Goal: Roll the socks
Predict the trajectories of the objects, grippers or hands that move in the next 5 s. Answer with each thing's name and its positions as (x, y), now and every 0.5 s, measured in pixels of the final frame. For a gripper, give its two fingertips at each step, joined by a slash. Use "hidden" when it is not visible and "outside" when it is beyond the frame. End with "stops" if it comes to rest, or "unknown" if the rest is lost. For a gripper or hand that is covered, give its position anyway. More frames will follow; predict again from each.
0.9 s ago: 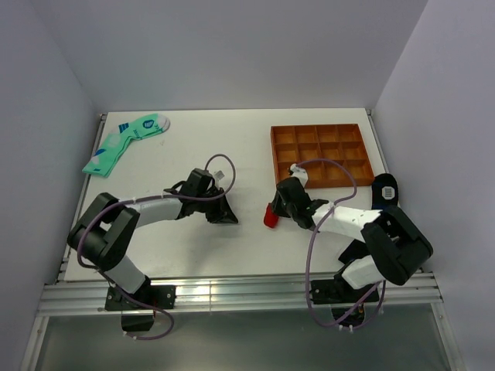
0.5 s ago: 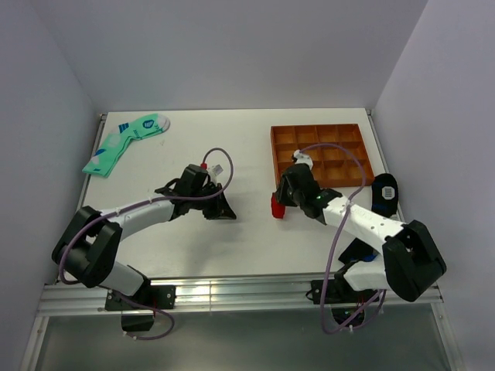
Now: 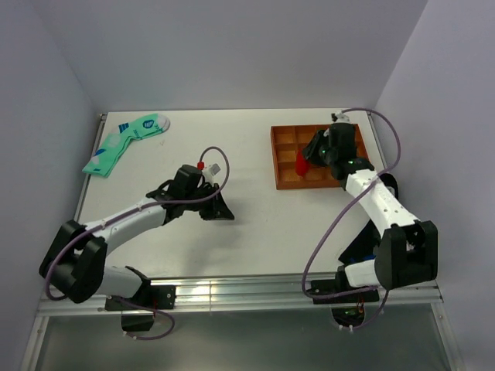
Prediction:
rolled red sock: (302, 163) (329, 162) (355, 162) (356, 160) (357, 161) (358, 163) (358, 164) (357, 165) (355, 171) (353, 180) (356, 179)
robot's left gripper: (233, 217)/(233, 217) (231, 222)/(231, 222) (232, 227)/(232, 227) stops
robot's right gripper: (303, 152)/(308, 153) (349, 146)/(353, 150) (362, 153)/(366, 156) (362, 150)/(366, 154) (363, 155)/(366, 159) (364, 156)/(367, 160) (363, 157)/(367, 160) (361, 158)/(366, 161) (358, 168)/(362, 171) (354, 179)/(359, 181) (359, 178)/(364, 180)

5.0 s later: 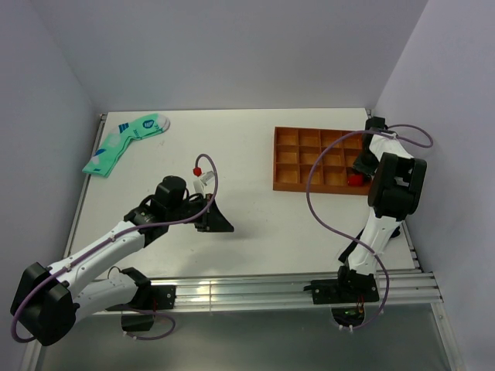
robot's right gripper: (359, 178)/(364, 180) (360, 178)/(364, 180) (360, 178)/(364, 180) (360, 178)/(364, 180) (359, 177)/(365, 180) (357, 176)/(366, 181) (356, 174)/(367, 181) (353, 173)/(368, 182) (354, 170)/(370, 181) (357, 166)/(373, 178) (355, 166)/(375, 180)

